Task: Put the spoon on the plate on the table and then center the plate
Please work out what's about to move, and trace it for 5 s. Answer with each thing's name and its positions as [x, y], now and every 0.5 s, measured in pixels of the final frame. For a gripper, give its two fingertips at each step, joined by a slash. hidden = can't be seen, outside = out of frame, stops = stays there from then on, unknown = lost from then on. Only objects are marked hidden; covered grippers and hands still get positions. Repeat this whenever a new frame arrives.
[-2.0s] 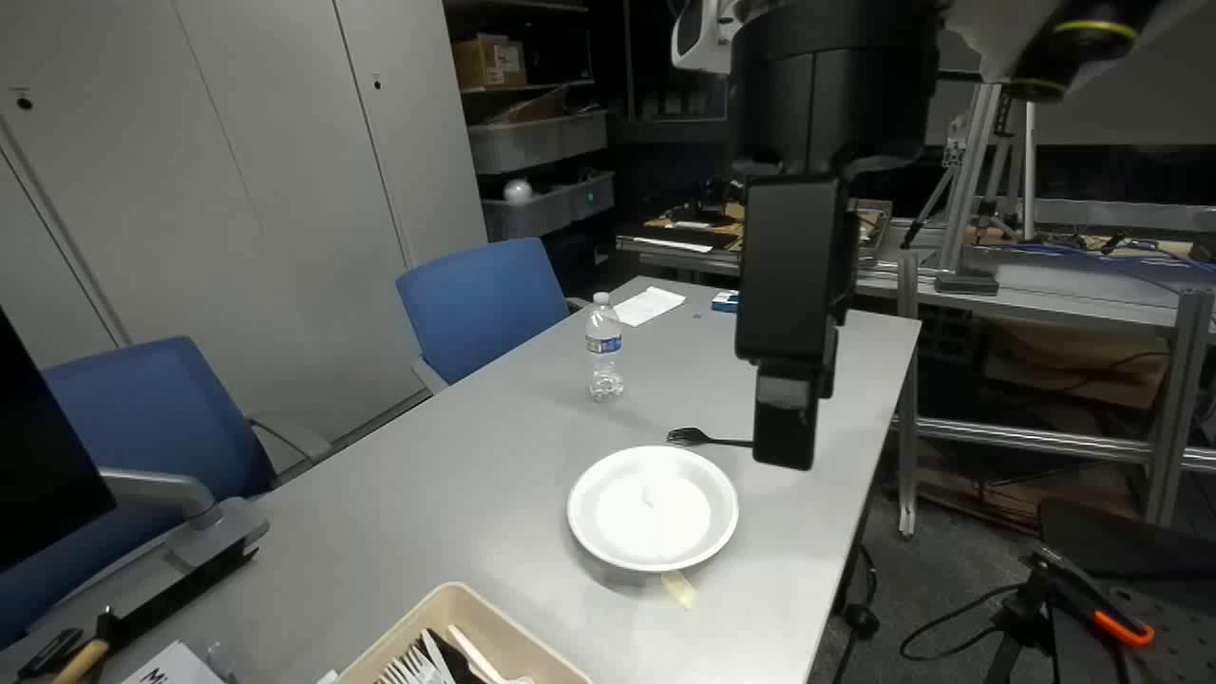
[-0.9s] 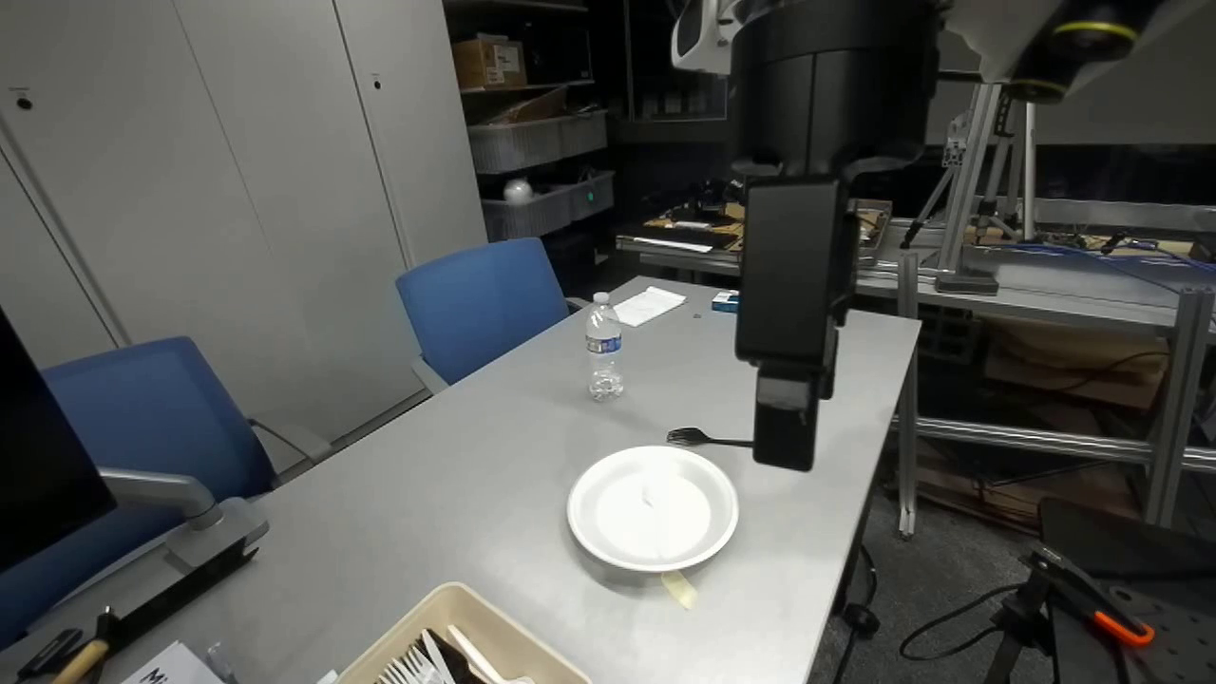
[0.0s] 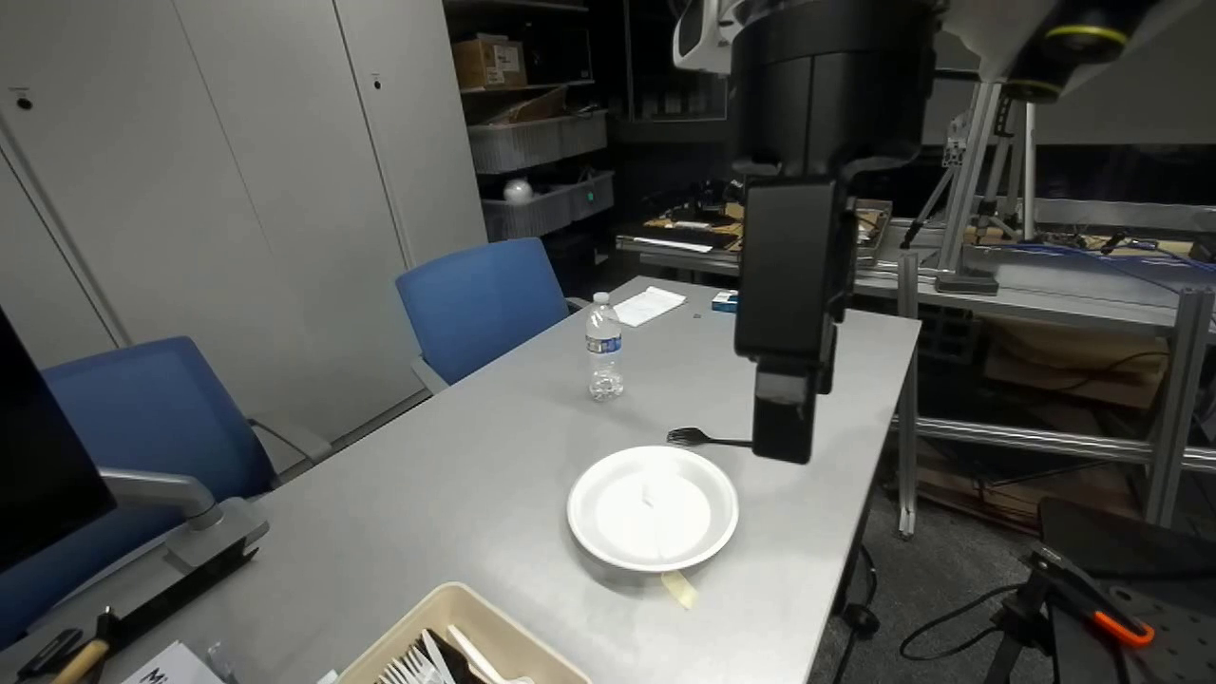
gripper: [808, 384]/[781, 444] [774, 326]/[733, 374] [721, 310]/[659, 349] [709, 321]/[643, 357] [710, 326]/[643, 359] [700, 340]/[623, 347] [689, 355]/[614, 352] [709, 388]/[635, 383] [713, 393]/[639, 388] [715, 406]/[642, 404] [696, 426]/[627, 426]

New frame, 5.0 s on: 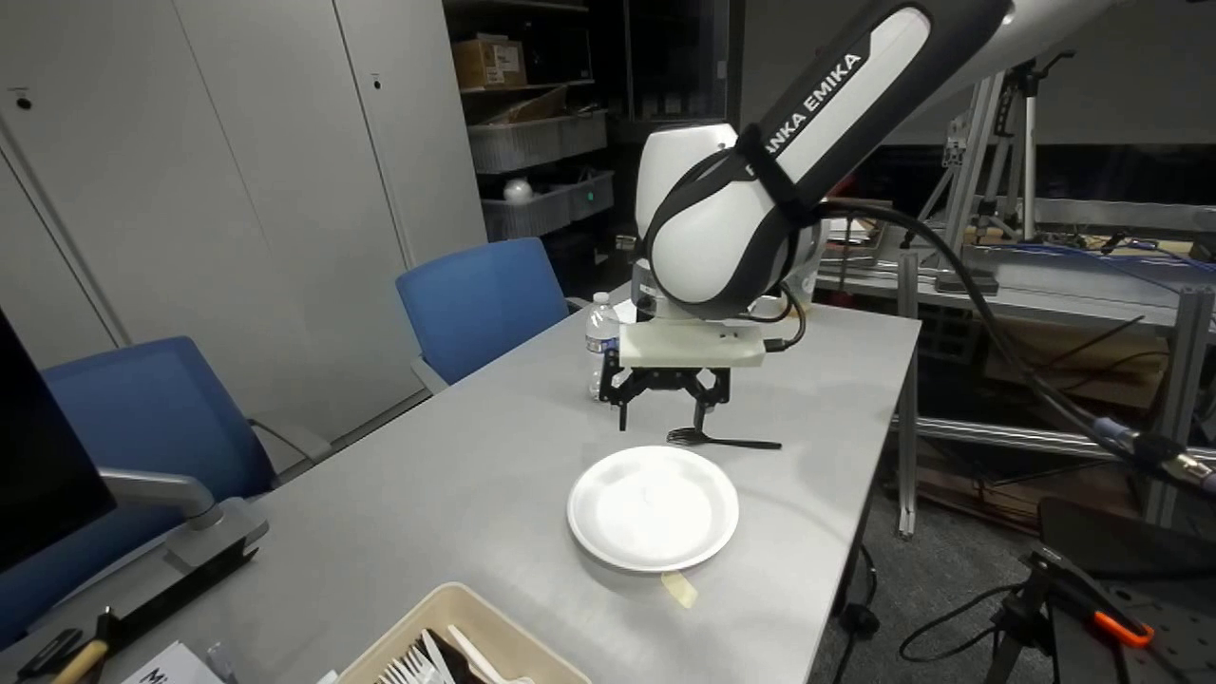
white plastic spoon: [659, 513] [659, 513] [659, 513] [659, 513] [659, 513] [652, 513] [632, 510] [624, 511] [607, 523] [603, 531] [617, 552]
white round plate: [654, 509] [654, 509] [654, 509] [654, 509] [654, 509] [642, 509] [625, 509] stops
gripper: [696, 426]/[627, 426] [691, 430]/[625, 430] [689, 453]/[625, 452] [688, 465]/[627, 464] [685, 484]/[625, 484] [670, 495]/[628, 495] [646, 488]/[636, 488] [640, 487]/[638, 487] [613, 496]/[611, 496] [606, 482]/[603, 483] [611, 517]/[609, 518]

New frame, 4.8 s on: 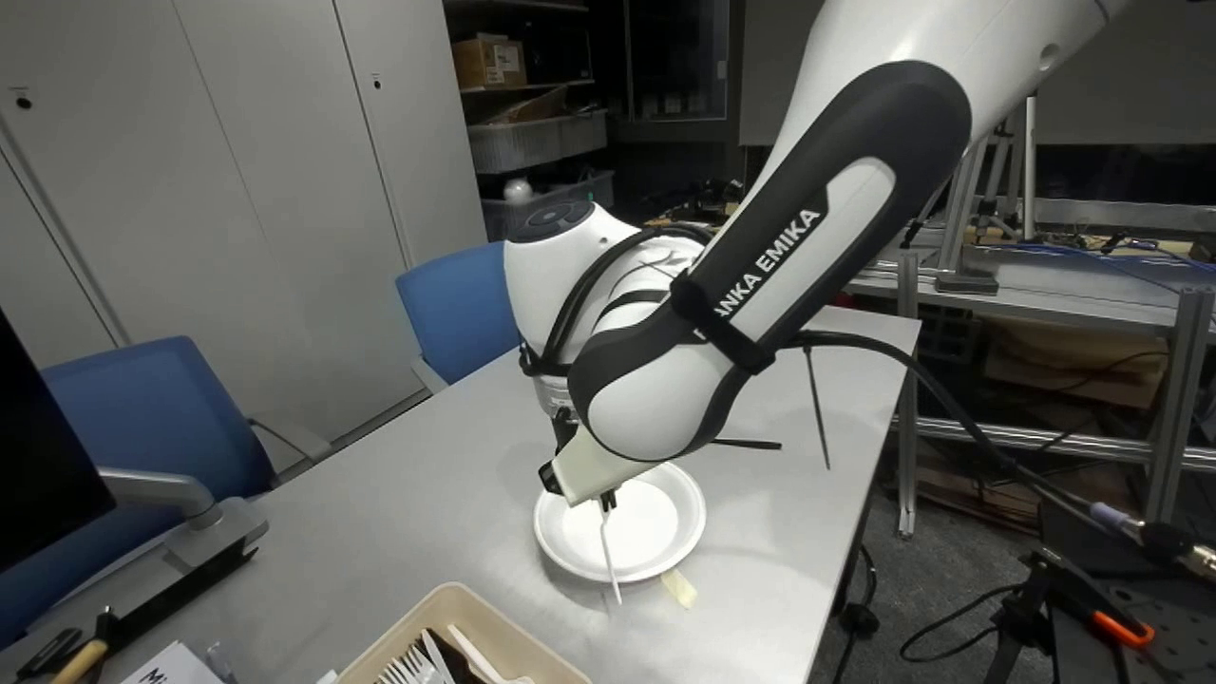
white plastic spoon: [608, 543] [630, 564] [642, 574] [609, 588] [566, 598] [554, 618] [566, 613] [574, 606] stops
gripper: [608, 501]/[606, 502] [622, 538]/[620, 539] [615, 539]/[614, 542] [586, 553]/[584, 555] [547, 560]/[545, 562] [536, 580]/[534, 582] [535, 576]/[518, 598] [547, 550]/[502, 605] [560, 514]/[505, 568] [587, 459]/[534, 502] [634, 453]/[583, 491]

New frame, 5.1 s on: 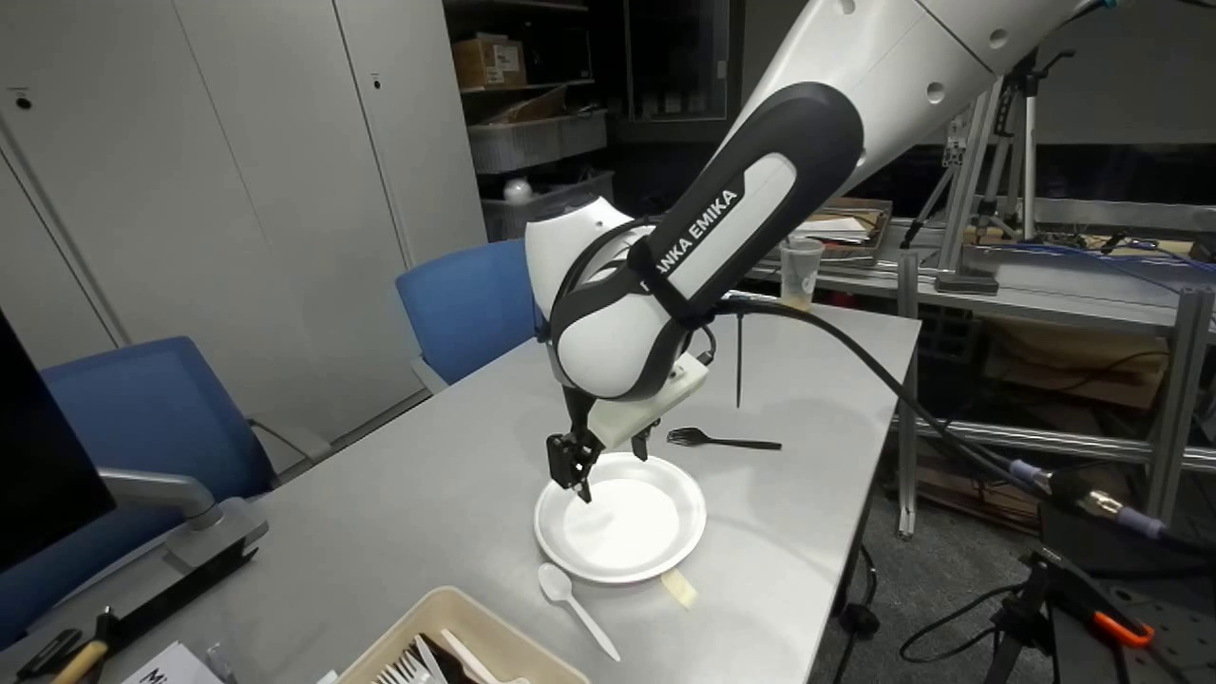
white round plate: [619, 517] [619, 517] [631, 513] [643, 509] [654, 505] stops
gripper: [639, 457]/[588, 495] [662, 479]/[612, 518] [672, 489]/[624, 526] [689, 491]/[640, 525] [717, 481]/[669, 513] [736, 492]/[686, 526] [710, 483]/[663, 523] [711, 479]/[663, 517] [717, 494]/[669, 531] [718, 497]/[670, 534] [723, 506]/[675, 544]

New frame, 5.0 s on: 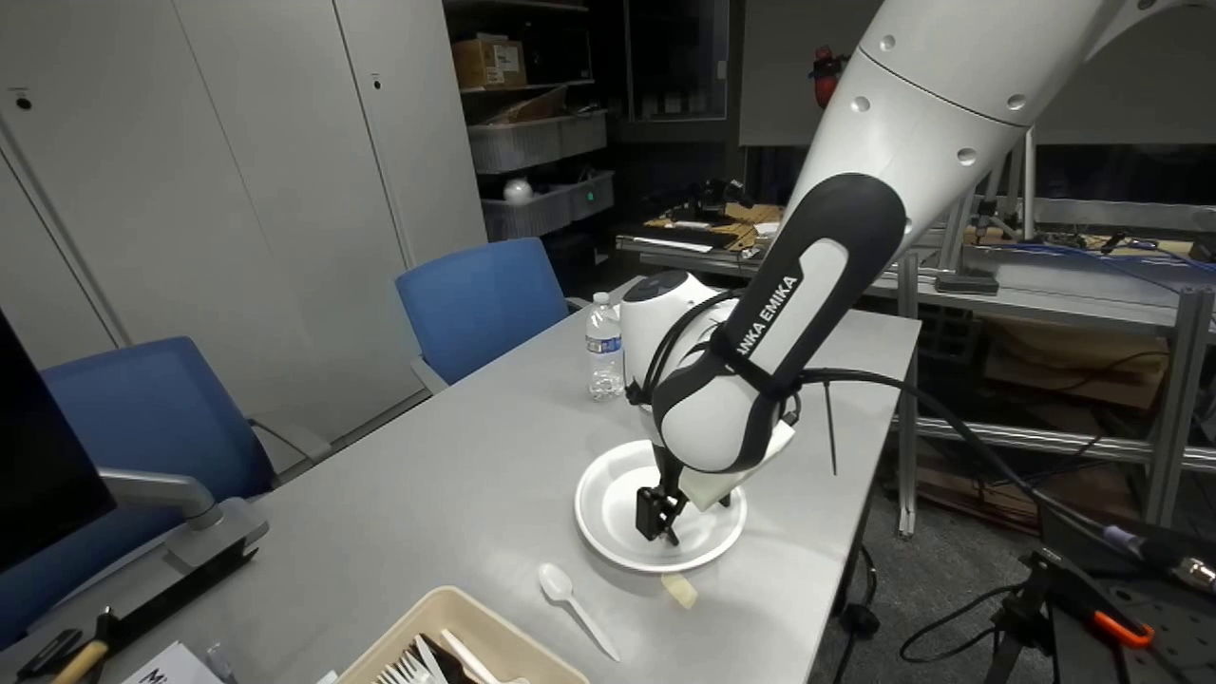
gripper: [723, 506]/[675, 544] [728, 518]/[679, 558] [725, 523]/[671, 568] [723, 488]/[669, 538] [731, 484]/[677, 538] [760, 478]/[708, 541] [774, 437]/[727, 505] [775, 410]/[730, 478] stops

